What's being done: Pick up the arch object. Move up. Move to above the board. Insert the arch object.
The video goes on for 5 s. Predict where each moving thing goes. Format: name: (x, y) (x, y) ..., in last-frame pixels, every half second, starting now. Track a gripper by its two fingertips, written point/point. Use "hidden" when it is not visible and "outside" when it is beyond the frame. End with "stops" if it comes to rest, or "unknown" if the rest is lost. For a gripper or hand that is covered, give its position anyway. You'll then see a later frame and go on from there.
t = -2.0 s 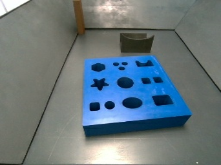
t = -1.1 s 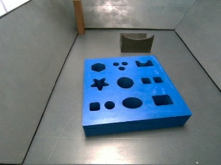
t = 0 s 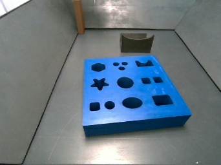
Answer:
brown arch peg: (79, 17) (81, 17) (83, 16) (83, 15) (83, 13) (82, 8) (80, 5) (79, 4) (81, 6) (85, 8) (90, 10)
gripper: (94, 3)/(76, 2) (89, 9)/(78, 8) (87, 8)/(79, 8) (89, 5)/(81, 5) (88, 3)/(80, 3) outside outside outside outside outside outside

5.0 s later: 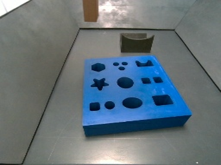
brown arch peg: (90, 10) (96, 12) (105, 13) (115, 14) (125, 15) (134, 16) (142, 19) (147, 21) (149, 24) (153, 25) (155, 28)
gripper: outside outside outside outside outside outside outside outside (161, 7)/(150, 3) (161, 11)/(155, 7) (163, 20)/(157, 16)

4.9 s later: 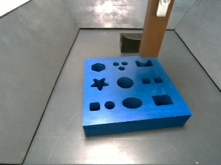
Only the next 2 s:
brown arch peg: (156, 27) (155, 33) (151, 37) (150, 41) (145, 50)
gripper: (163, 16)/(157, 12) (162, 27)/(156, 23) (157, 30)/(152, 25) (156, 33)/(151, 29) (149, 48)/(145, 43)

